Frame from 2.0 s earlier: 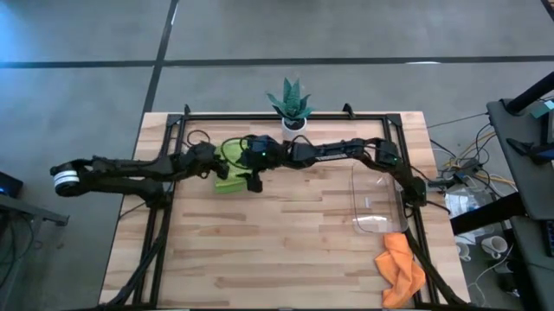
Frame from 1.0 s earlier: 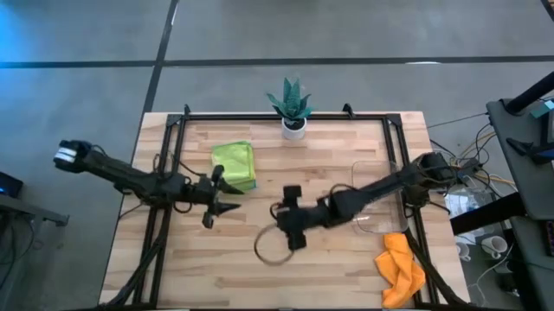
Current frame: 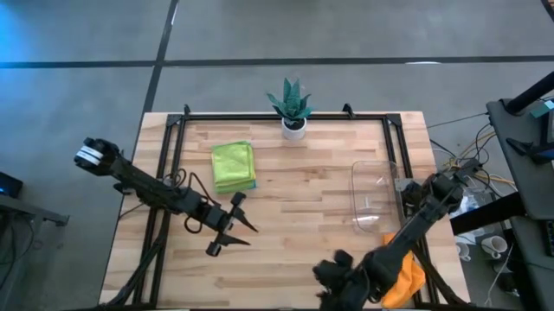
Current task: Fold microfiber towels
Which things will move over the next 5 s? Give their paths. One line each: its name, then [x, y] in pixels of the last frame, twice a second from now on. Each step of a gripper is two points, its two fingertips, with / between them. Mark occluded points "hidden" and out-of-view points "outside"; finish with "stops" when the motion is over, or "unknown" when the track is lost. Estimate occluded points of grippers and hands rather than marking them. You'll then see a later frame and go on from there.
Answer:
orange microfiber towel: [399, 270] [399, 270] [399, 270] [399, 270] [397, 274] [357, 277] [305, 260] [289, 246] [291, 240] [292, 235] [292, 232]
robot's left gripper: [257, 232]/[252, 243] [258, 232]/[252, 243] [260, 231]/[254, 242] [260, 231]/[254, 243] [260, 231]/[254, 243] [260, 231]/[254, 243] [260, 235]/[255, 245] [260, 228]/[257, 238] [260, 226]/[257, 236] stops
robot's right gripper: [317, 295]/[321, 281] [384, 301]/[393, 291] [401, 294]/[411, 284] [406, 286]/[420, 279] [410, 286]/[412, 285] [353, 288]/[353, 288] [293, 256]/[293, 256] [302, 222]/[304, 216] [294, 253]/[298, 239] [309, 231]/[312, 218] [306, 220]/[309, 208]

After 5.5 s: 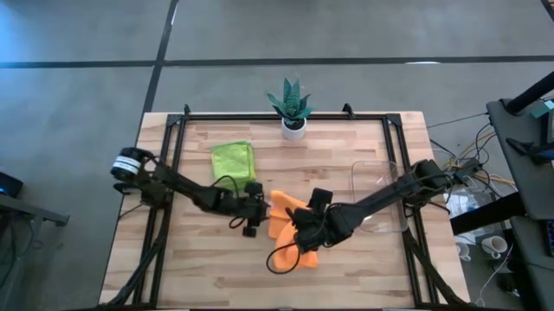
orange microfiber towel: [292, 229] [293, 229] [287, 230] [278, 234] [279, 236] [279, 235] [279, 234] [277, 234] [276, 234] [277, 232] [287, 229]
robot's left gripper: [270, 207]/[269, 216] [275, 212]/[275, 214] [268, 202]/[268, 202] [261, 212]/[261, 212] [266, 214]/[266, 214] [259, 220]/[259, 220] [248, 215]/[248, 223] [236, 245]/[236, 252] [244, 234]/[244, 243] [249, 231]/[249, 232] [247, 223]/[247, 223]
robot's right gripper: [303, 219]/[307, 207] [304, 232]/[307, 219] [302, 240]/[305, 227] [278, 229]/[282, 215] [269, 221]/[272, 207] [274, 214]/[274, 212] [275, 214]/[275, 212] [272, 218]/[272, 218] [262, 233]/[262, 224] [267, 254]/[265, 244] [293, 257]/[292, 247]

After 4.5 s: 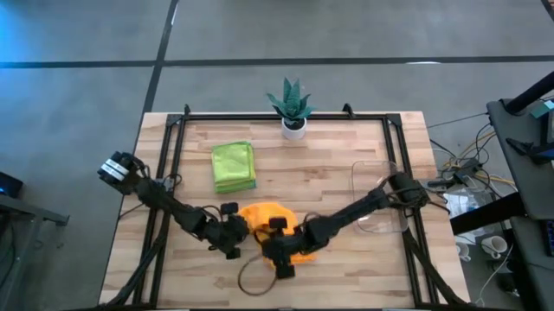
orange microfiber towel: [277, 232] [287, 229] [295, 226] [297, 226] [298, 226] [294, 230] [285, 237] [284, 236] [283, 236] stops
robot's left gripper: [249, 231]/[249, 232] [247, 223]/[247, 223] [251, 222]/[251, 222] [251, 223]/[251, 223] [265, 225]/[265, 225] [264, 228]/[264, 228] [255, 228]/[255, 228] [252, 221]/[252, 221] [251, 221]/[251, 221] [248, 216]/[248, 216] [246, 217]/[246, 217]
robot's right gripper: [267, 254]/[265, 244] [293, 257]/[292, 247] [284, 261]/[283, 250] [292, 257]/[292, 250] [301, 235]/[301, 234] [311, 231]/[312, 229] [311, 229]/[314, 219] [308, 243]/[308, 233] [307, 244]/[305, 234] [304, 240]/[303, 236] [303, 237]/[303, 237]

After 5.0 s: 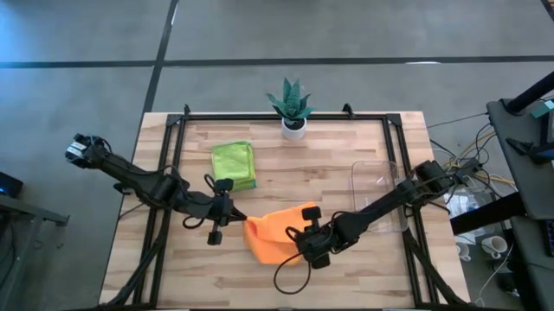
orange microfiber towel: [280, 234] [283, 206] [287, 179] [290, 188] [290, 231] [293, 230] [294, 228] [294, 225] [294, 225] [287, 226] [277, 227]
robot's left gripper: [246, 217]/[246, 217] [241, 203]/[241, 203] [246, 154]/[246, 154] [243, 217]/[243, 217] [239, 264]/[239, 264] [246, 251]/[246, 251] [251, 224]/[251, 224] [251, 213]/[251, 213] [254, 208]/[254, 208] [235, 219]/[235, 219] [230, 228]/[230, 228]
robot's right gripper: [303, 237]/[303, 237] [313, 210]/[313, 210] [329, 153]/[329, 153] [338, 209]/[338, 209] [347, 264]/[347, 264] [350, 250]/[350, 250] [346, 229]/[346, 229] [346, 220]/[346, 220] [342, 220]/[342, 220] [336, 216]/[336, 216] [324, 222]/[324, 222]

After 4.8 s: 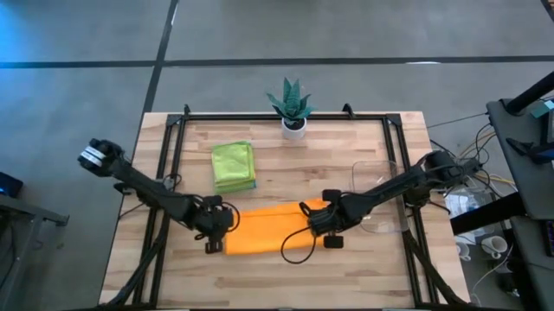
robot's left gripper: [227, 229]/[227, 229] [231, 222]/[231, 222] [228, 214]/[229, 220] [229, 217]/[230, 224] [230, 223]/[230, 226] [225, 224]/[225, 224] [225, 227]/[225, 227] [223, 224]/[223, 224] stops
robot's right gripper: [325, 220]/[325, 220] [324, 220]/[324, 220] [324, 220]/[324, 220] [324, 221]/[324, 221] [324, 221]/[324, 221] [324, 222]/[324, 222] [322, 224]/[322, 224] [320, 218]/[320, 218] [319, 212]/[319, 212] [318, 209]/[318, 209] [317, 204]/[317, 204]

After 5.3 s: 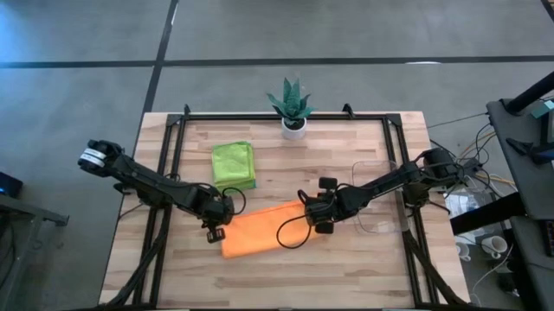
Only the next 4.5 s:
orange microfiber towel: [272, 226] [272, 226] [272, 226] [270, 226] [269, 224] [269, 223] [269, 221] [271, 219] [275, 217] [277, 216]
robot's left gripper: [221, 220]/[221, 220] [222, 221]/[222, 221] [222, 221]/[222, 221] [220, 222]/[220, 222] [217, 220]/[217, 220] [219, 219]/[219, 219] [218, 218]/[218, 221] [236, 212]/[237, 219] [245, 247]/[245, 253] [256, 234]/[256, 240]
robot's right gripper: [317, 204]/[317, 202] [317, 214]/[318, 207] [320, 211]/[319, 207] [323, 205]/[323, 205] [318, 198]/[318, 198] [315, 191]/[315, 189] [310, 191]/[312, 185] [297, 217]/[299, 207] [316, 219]/[316, 210] [318, 212]/[318, 203]

